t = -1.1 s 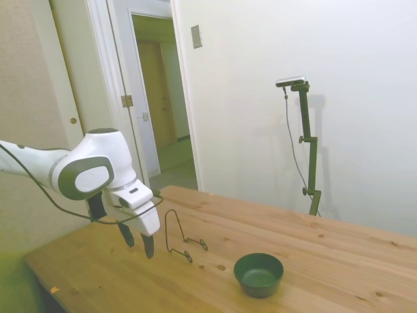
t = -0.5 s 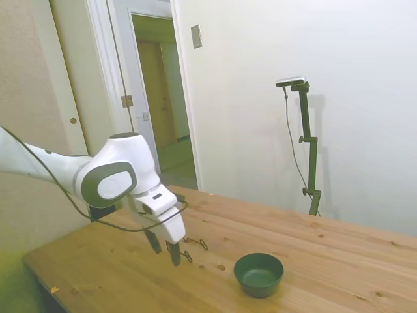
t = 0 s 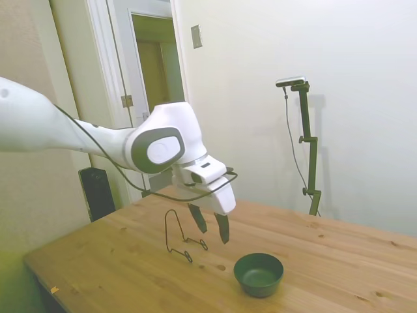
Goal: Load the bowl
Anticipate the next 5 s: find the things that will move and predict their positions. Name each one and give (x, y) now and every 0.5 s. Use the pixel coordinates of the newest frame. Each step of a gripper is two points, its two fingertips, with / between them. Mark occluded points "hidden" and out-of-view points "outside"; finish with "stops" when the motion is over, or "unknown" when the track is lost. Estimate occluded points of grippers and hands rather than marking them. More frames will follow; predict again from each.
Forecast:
dark green bowl: (259, 275) (259, 275) (259, 275) (259, 275) (259, 275) (259, 275) (254, 272) (248, 268) (221, 244) (204, 234) (192, 229)
gripper: (226, 239)/(207, 230) (245, 247)/(225, 239) (257, 253)/(237, 249) (255, 266)/(235, 261) (251, 273)/(231, 263) (248, 268)/(231, 261) (242, 266)/(234, 263) (235, 261)/(232, 259) (209, 235)/(209, 235) (184, 217)/(184, 217) (176, 209)/(176, 209)

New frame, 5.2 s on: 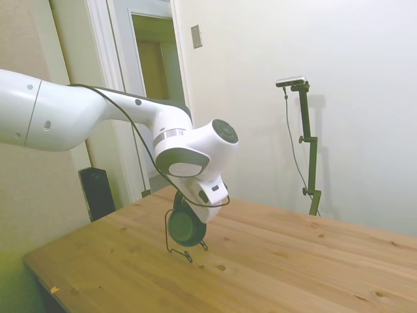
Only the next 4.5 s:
dark green bowl: (187, 226) (184, 226) (181, 224) (182, 228) (183, 232) (184, 234) (184, 235) (184, 234) (182, 233) (180, 232)
gripper: (177, 210)/(177, 210) (176, 210)/(176, 210) (172, 209)/(172, 209) (172, 213)/(172, 213) (174, 217)/(174, 217) (176, 220)/(176, 220) (175, 221)/(175, 221) (177, 224)/(174, 220) (181, 229)/(171, 215) (189, 214)/(174, 196)

